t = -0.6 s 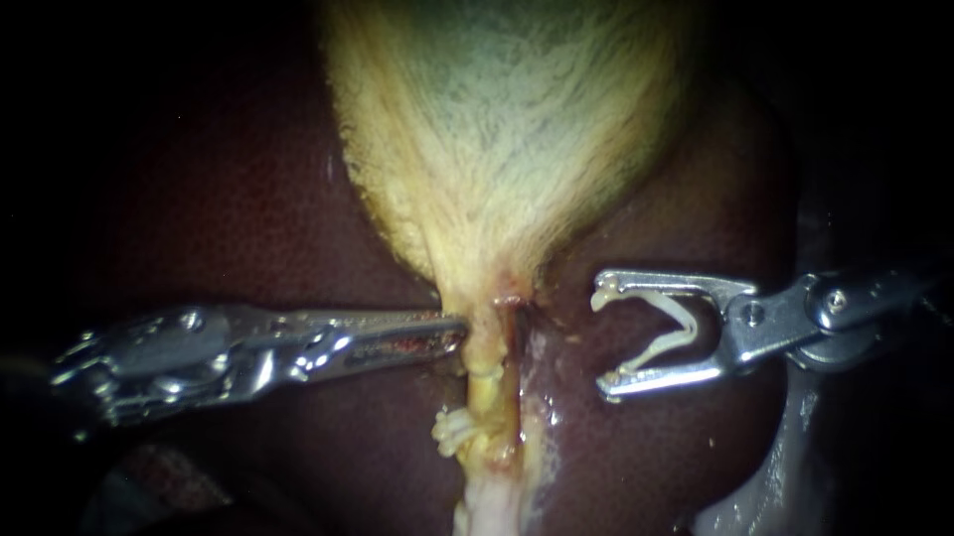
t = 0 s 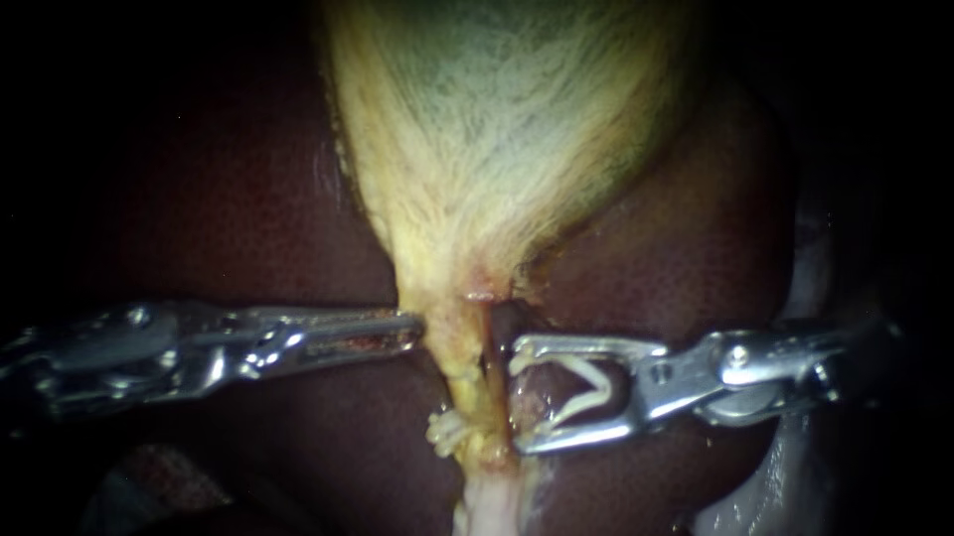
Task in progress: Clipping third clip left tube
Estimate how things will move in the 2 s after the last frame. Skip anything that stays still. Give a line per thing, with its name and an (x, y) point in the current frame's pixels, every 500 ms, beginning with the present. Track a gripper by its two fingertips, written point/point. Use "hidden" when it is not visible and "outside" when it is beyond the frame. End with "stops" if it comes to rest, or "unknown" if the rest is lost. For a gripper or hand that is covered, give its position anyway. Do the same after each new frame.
white surgical clip: (562, 393) (523, 402) (483, 410) (444, 418) (443, 391)
yellowish duct tube: (467, 374) (458, 374) (450, 375) (441, 375) (441, 373)
right gripper: (516, 345)/(517, 445) (477, 358)/(479, 454) (439, 371)/(442, 462) (401, 384)/(404, 471) (398, 375)/(396, 411)

